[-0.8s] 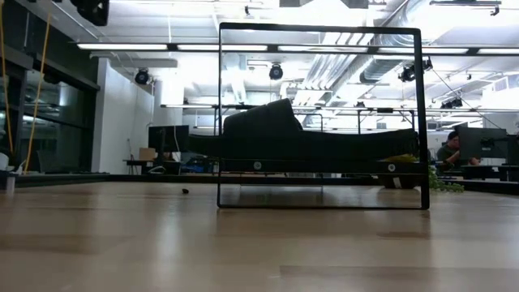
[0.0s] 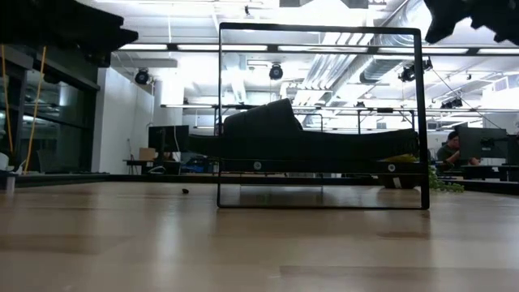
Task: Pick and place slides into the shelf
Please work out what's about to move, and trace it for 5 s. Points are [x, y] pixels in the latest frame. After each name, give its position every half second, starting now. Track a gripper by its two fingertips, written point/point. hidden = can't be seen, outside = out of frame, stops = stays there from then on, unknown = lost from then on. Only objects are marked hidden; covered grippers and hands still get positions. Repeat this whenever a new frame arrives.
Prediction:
robot's left gripper: [137, 34]/[126, 23] [136, 56]/[127, 46] [132, 69]/[121, 61] [133, 76]/[121, 71] stops
robot's right gripper: outside outside outside/[403, 22] [421, 73]/[397, 85] [421, 100]/[398, 106] stops

